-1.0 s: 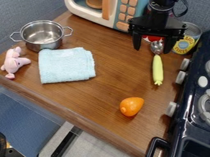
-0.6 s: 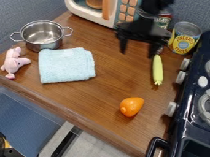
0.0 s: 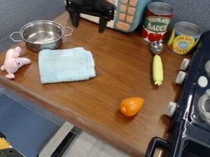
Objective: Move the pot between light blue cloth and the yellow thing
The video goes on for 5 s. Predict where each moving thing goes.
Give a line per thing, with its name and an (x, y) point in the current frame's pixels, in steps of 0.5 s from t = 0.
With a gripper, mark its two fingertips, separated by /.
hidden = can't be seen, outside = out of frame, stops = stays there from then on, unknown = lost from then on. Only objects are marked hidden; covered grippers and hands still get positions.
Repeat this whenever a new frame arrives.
steel pot with two handles: (42, 36) (42, 36) (42, 36) (41, 36) (40, 36) (38, 25) (75, 17) (112, 34) (120, 52) (122, 67) (124, 82)
orange toy carrot: (131, 107) (131, 107) (131, 107) (131, 107) (131, 107) (131, 107) (131, 107) (131, 107) (132, 108) (133, 109) (135, 110)
black robot gripper: (75, 27)/(101, 32) (54, 35)/(78, 41) (41, 39)/(66, 46) (46, 41)/(64, 46) (55, 42)/(62, 46) (56, 30)/(63, 33) (93, 23)/(100, 26) (132, 43)/(138, 46) (138, 63)/(144, 67) (137, 79)/(145, 83) (137, 94)/(145, 99)

